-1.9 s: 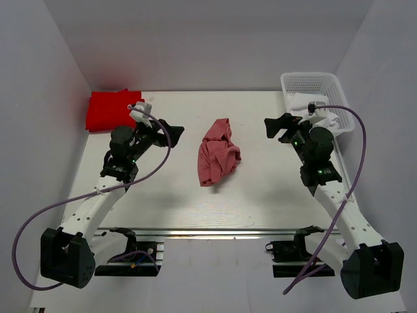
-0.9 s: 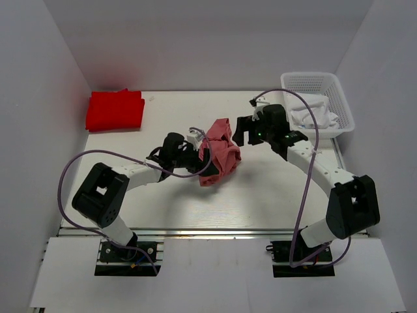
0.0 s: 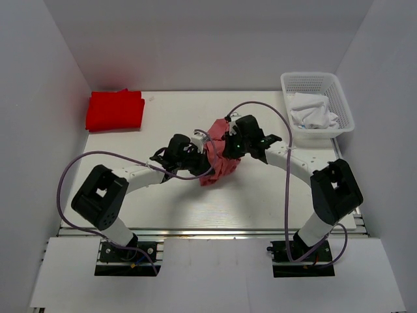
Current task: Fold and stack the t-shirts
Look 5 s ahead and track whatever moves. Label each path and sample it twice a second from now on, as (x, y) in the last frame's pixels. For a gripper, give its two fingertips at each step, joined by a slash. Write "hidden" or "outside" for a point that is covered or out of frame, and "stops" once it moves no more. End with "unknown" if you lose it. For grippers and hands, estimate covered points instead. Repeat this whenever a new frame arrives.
dusty pink t-shirt: (218, 154) (216, 147) (225, 118) (229, 104) (228, 109) (226, 136) (228, 151) (228, 154) (227, 158) stops
robot's left gripper: (215, 172)/(215, 172) (196, 130)/(196, 130) (177, 80)/(177, 80) (168, 51)/(168, 51) (148, 52)/(148, 52) (155, 54)/(155, 54) (173, 83)/(173, 83) (180, 96)/(180, 96) (170, 100)/(188, 101) (170, 123)/(189, 125) (169, 172)/(184, 173)
robot's right gripper: (224, 154)/(224, 154) (243, 118)/(243, 118) (254, 74)/(254, 74) (265, 38)/(265, 38) (277, 45)/(277, 45) (266, 52)/(266, 52) (236, 74)/(236, 74) (230, 89)/(230, 89) (225, 96)/(242, 93) (240, 101)/(259, 101) (257, 162)/(277, 165)

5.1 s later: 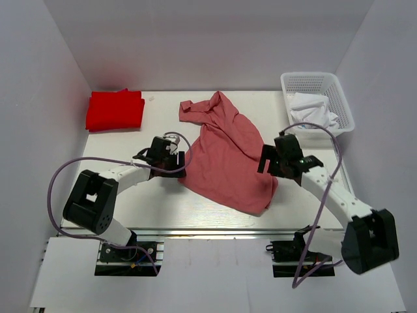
dusty pink t-shirt: (227, 158) (227, 158) (227, 157) (225, 137) (230, 124) (235, 124) (213, 136) (220, 163) (220, 172) (221, 162) (219, 160)
robot's left gripper: (172, 174)/(186, 174) (184, 177)/(184, 177) (184, 171)/(184, 171) (184, 145)/(184, 145) (165, 82)/(165, 82) (136, 56)/(136, 56) (82, 73)/(82, 73) (91, 92)/(91, 92) (155, 91)/(155, 91) (163, 95)/(163, 95) (168, 87)/(168, 87)
robot's right gripper: (259, 169)/(279, 173) (268, 200)/(286, 207) (264, 201)/(265, 201) (267, 157)/(267, 157) (292, 100)/(292, 100) (313, 68)/(313, 68) (332, 92)/(332, 92) (323, 106)/(323, 106) (273, 102)/(273, 102) (260, 100)/(260, 100) (253, 88)/(253, 88)

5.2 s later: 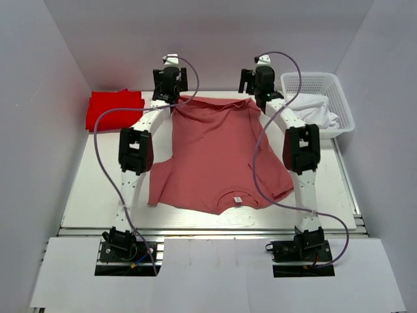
dusty pink t-shirt: (219, 159) (219, 159) (219, 159) (219, 159) (220, 162) (219, 163) (214, 161) (212, 161) (211, 161) (207, 160) (201, 159)
robot's left gripper: (161, 83)/(179, 82) (163, 92)/(182, 91) (179, 147)/(197, 147) (178, 174)/(196, 173) (166, 169)/(185, 165) (186, 122)/(203, 121) (194, 112)/(211, 113) (173, 109)/(193, 109) (171, 146)/(190, 144) (160, 146)/(179, 143) (147, 143)/(165, 139)
robot's right gripper: (242, 84)/(257, 84) (245, 98)/(262, 98) (244, 121)/(262, 123) (237, 137)/(253, 140) (243, 157)/(260, 161) (225, 195)/(240, 191) (200, 196)/(212, 187) (226, 150)/(244, 148) (268, 153)/(287, 156) (276, 151)/(294, 156) (290, 156)/(309, 162)

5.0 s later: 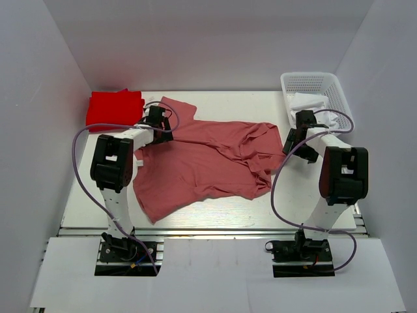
robot's left gripper: (147, 144)/(165, 140) (154, 137)/(172, 137) (159, 154)/(177, 152) (157, 159)/(175, 157) (155, 159)/(173, 155) (154, 158)/(173, 155) (155, 158)/(173, 155) (155, 160)/(173, 158) stops
robot's right gripper: (290, 156)/(308, 162) (278, 142)/(297, 147) (250, 174)/(263, 172) (266, 174)/(266, 174) (296, 185)/(296, 186) (283, 172)/(301, 179) (263, 180)/(276, 182) (261, 176)/(273, 180) (274, 186)/(274, 186) (279, 213)/(279, 213) (278, 212)/(294, 221)

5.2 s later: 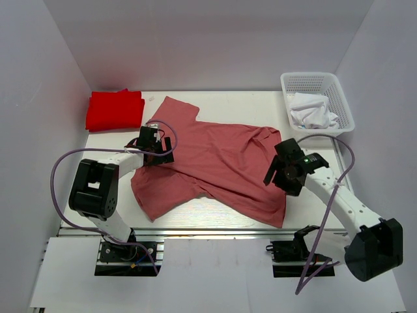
dusty pink t-shirt: (208, 164) (208, 164) (208, 164) (208, 164) (208, 164) (208, 163) (208, 160) (208, 158) stops
robot's left gripper: (153, 162)/(171, 159) (152, 163)/(171, 159) (149, 165)/(168, 161) (147, 164)/(166, 160) (145, 166)/(164, 162) (144, 166)/(163, 163) (144, 165)/(163, 161) (145, 162)/(164, 158) (144, 162)/(163, 158) (142, 154)/(161, 150) (139, 145)/(159, 140)
robot's right gripper: (267, 185)/(285, 193) (264, 203)/(283, 211) (270, 178)/(290, 185) (264, 137)/(278, 143) (265, 131)/(272, 133) (268, 131)/(268, 131) (270, 111)/(270, 111) (266, 112)/(279, 107) (263, 115)/(275, 114) (263, 139)/(271, 140) (261, 134)/(266, 134)

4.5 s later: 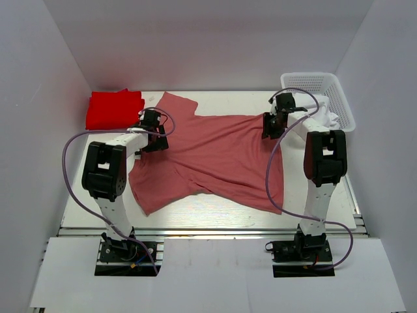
robot's left gripper: (142, 153)/(161, 149) (138, 144)/(158, 140) (136, 146)/(156, 141) (138, 146)/(158, 142) (139, 150)/(159, 146) (140, 150)/(160, 146) (141, 153)/(161, 150) stops
robot's right gripper: (263, 138)/(270, 138) (262, 134)/(265, 134) (270, 134)/(270, 134) (278, 122)/(278, 122) (273, 130)/(283, 131) (274, 151)/(282, 151) (277, 154)/(285, 155) (280, 156)/(280, 156) (281, 159)/(286, 160) (282, 161)/(288, 161) (280, 160)/(280, 160)

